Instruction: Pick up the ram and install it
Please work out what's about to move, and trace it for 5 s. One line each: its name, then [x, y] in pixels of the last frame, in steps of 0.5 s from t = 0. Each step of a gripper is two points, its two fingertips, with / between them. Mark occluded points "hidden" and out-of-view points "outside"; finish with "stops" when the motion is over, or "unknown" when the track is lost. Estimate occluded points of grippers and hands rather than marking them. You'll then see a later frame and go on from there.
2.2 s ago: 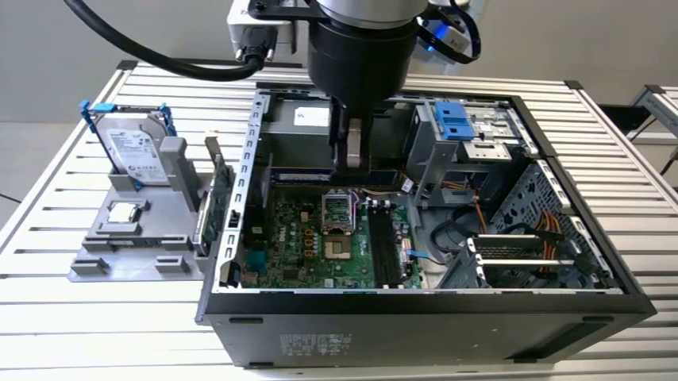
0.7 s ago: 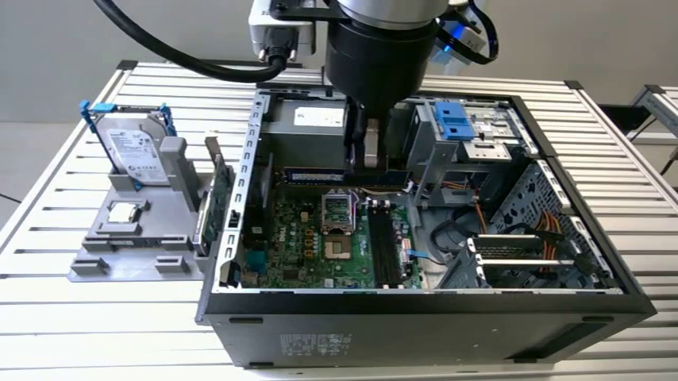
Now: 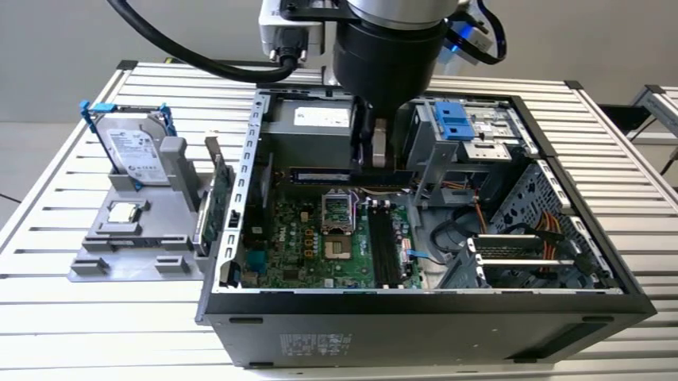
RAM stick: [352, 178] [355, 178] [358, 177] [361, 177] [364, 177] [368, 177] [370, 177] [373, 176] [375, 176] stops
gripper: [360, 178]/[360, 178] [363, 178]/[363, 178] [366, 178]/[366, 178] [368, 177]/[368, 177] [372, 177]/[372, 177] [375, 177]/[375, 177] [378, 177]/[378, 177] [380, 177]/[380, 177] [383, 177]/[383, 177] stops

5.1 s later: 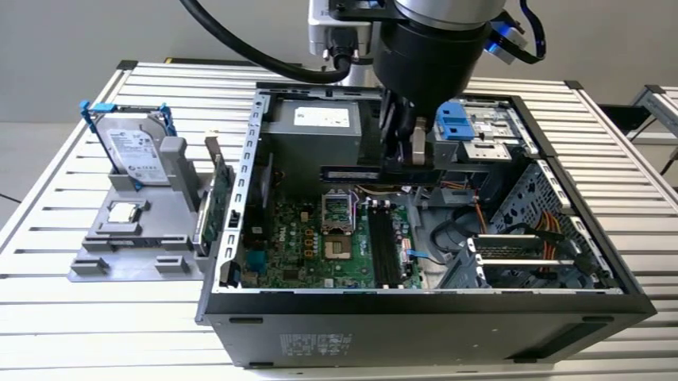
RAM stick: [380, 176] [383, 176] [385, 176] [388, 176] [390, 176] [392, 176] [395, 176] [397, 176] stops
gripper: [388, 177]/[388, 177] [391, 177]/[391, 177] [393, 177]/[393, 177] [395, 177]/[395, 177] [398, 177]/[398, 177] [400, 177]/[400, 177] [402, 177]/[402, 177] [404, 177]/[404, 177] stops

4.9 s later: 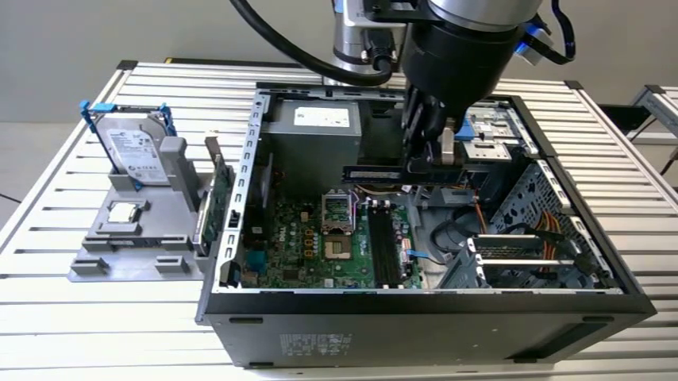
RAM stick: [402, 176] [402, 176] [404, 176] [406, 176] [409, 175] [412, 175] [413, 175] stops
gripper: [408, 176]/[408, 176] [409, 176]/[409, 176] [410, 176]/[410, 176] [414, 176]/[414, 176] [417, 176]/[417, 176] [420, 176]/[420, 176] stops

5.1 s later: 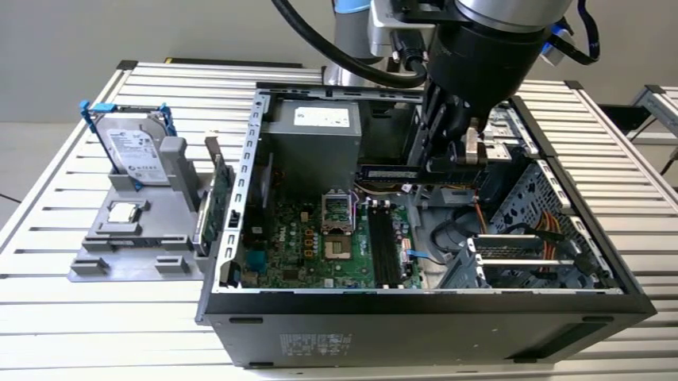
RAM stick: [418, 175] [418, 171] [417, 168] [416, 163] [414, 155] [413, 149] [412, 143] [411, 138] [410, 135] stops
gripper: [425, 176]/[425, 176] [425, 175]/[425, 175] [423, 169]/[423, 169] [421, 160]/[421, 160] [419, 153]/[419, 153] [417, 148]/[417, 148] [416, 143]/[416, 143] [414, 138]/[414, 138] stops

